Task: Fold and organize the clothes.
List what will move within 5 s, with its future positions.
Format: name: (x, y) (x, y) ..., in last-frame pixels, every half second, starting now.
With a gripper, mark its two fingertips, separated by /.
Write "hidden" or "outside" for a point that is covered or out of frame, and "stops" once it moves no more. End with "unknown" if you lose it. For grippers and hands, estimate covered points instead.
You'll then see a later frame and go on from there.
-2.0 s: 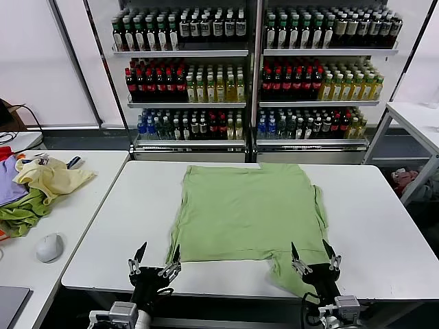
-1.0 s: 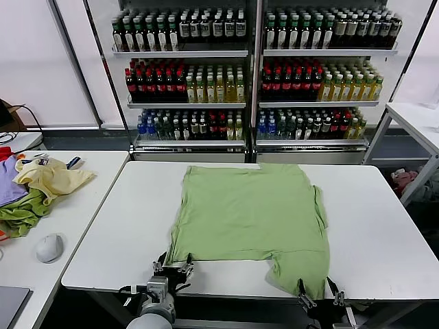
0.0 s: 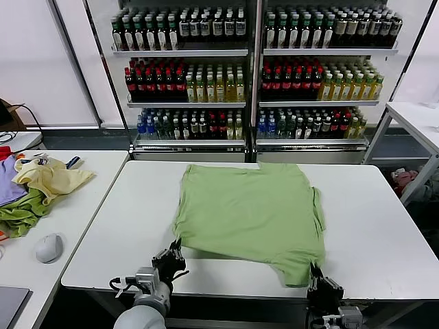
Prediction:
light green shirt: (252, 215) (250, 199) (248, 198) (248, 197) (248, 197) (248, 197) (248, 198) (250, 203) (253, 217) (254, 231) (254, 236)
robot's left gripper: (177, 239)/(179, 239) (180, 217)/(182, 217) (185, 209)/(186, 210) (179, 208)/(186, 210) (167, 214)/(188, 218) (169, 213)/(187, 215) (177, 218)/(180, 218) (177, 222)/(179, 222) (176, 239)/(178, 239) (170, 261)/(174, 261) (155, 246)/(175, 248)
robot's right gripper: (312, 250)/(310, 250) (313, 208)/(311, 208) (305, 193)/(303, 193) (302, 196)/(292, 198) (321, 207)/(296, 209) (323, 221)/(303, 222) (316, 224)/(311, 224) (320, 227)/(317, 227) (326, 246)/(323, 246) (333, 258)/(323, 259) (338, 231)/(311, 234)

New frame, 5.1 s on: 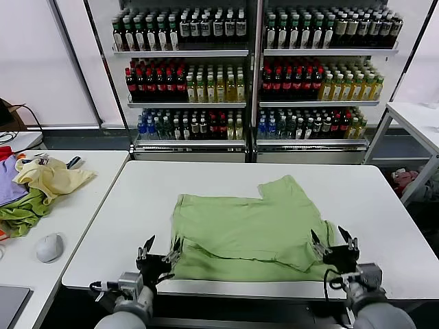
light green shirt: (254, 236) (254, 236) (254, 236) (254, 236) (253, 236) (253, 235) (254, 237) (253, 245) (252, 249) (248, 249) (232, 248)
robot's left gripper: (153, 238)/(178, 240) (163, 207)/(188, 209) (166, 195)/(189, 197) (173, 197)/(192, 198) (181, 201)/(187, 202) (182, 197)/(184, 197) (183, 204)/(184, 204) (180, 223)/(182, 223) (174, 229)/(182, 230) (160, 237)/(184, 237) (164, 246)/(182, 245)
robot's right gripper: (336, 220)/(308, 223) (317, 185)/(292, 188) (308, 173)/(286, 175) (301, 182)/(285, 183) (293, 187)/(290, 188) (295, 178)/(294, 178) (314, 186)/(312, 186) (321, 214)/(319, 214) (324, 229)/(315, 229) (332, 239)/(307, 239) (336, 240)/(309, 241)

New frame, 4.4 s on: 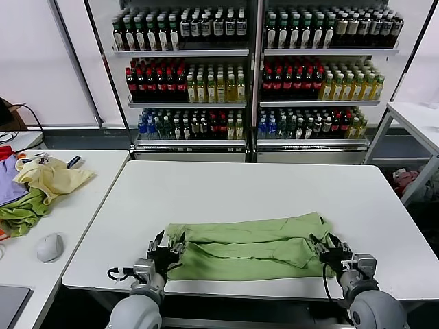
light green shirt: (252, 249) (236, 248) (220, 247) (195, 245) (199, 241) (221, 240) (222, 240) (223, 242) (224, 243) (223, 243) (219, 242)
robot's left gripper: (163, 233)/(183, 235) (162, 245)/(185, 244) (164, 247)/(171, 247) (121, 228)/(123, 228) (146, 208)/(147, 208) (209, 206)/(211, 205) (240, 217)/(251, 215) (227, 225)/(248, 219) (179, 230)/(203, 226) (179, 241)/(199, 240) (188, 244)/(192, 243)
robot's right gripper: (330, 237)/(309, 237) (336, 241)/(309, 241) (337, 238)/(309, 238) (337, 234)/(309, 235) (334, 232)/(307, 233) (333, 227)/(306, 228) stops

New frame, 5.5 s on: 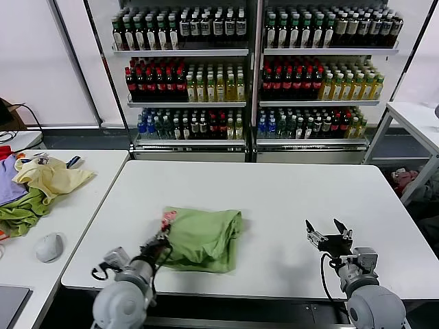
light green shirt: (200, 239) (135, 215) (167, 221) (202, 224) (211, 225) (211, 225) (212, 224) (223, 220) (242, 214) (254, 210) (255, 210)
robot's left gripper: (168, 229)/(170, 228) (120, 193)/(121, 192) (177, 201)/(178, 200) (228, 205)/(234, 205) (222, 203)/(244, 203) (158, 210)/(186, 207) (135, 222)/(165, 218) (130, 228)/(162, 224) (132, 231)/(163, 227) (131, 232)/(163, 228) (137, 228)/(169, 225)
robot's right gripper: (333, 221)/(305, 222) (331, 218)/(303, 219) (330, 215)/(303, 216) (327, 210)/(300, 211) (308, 208)/(282, 209) (273, 213)/(249, 216) (256, 219)/(234, 222) (255, 215)/(247, 216) (280, 203)/(278, 203) (301, 200)/(287, 202) (315, 205)/(287, 208)

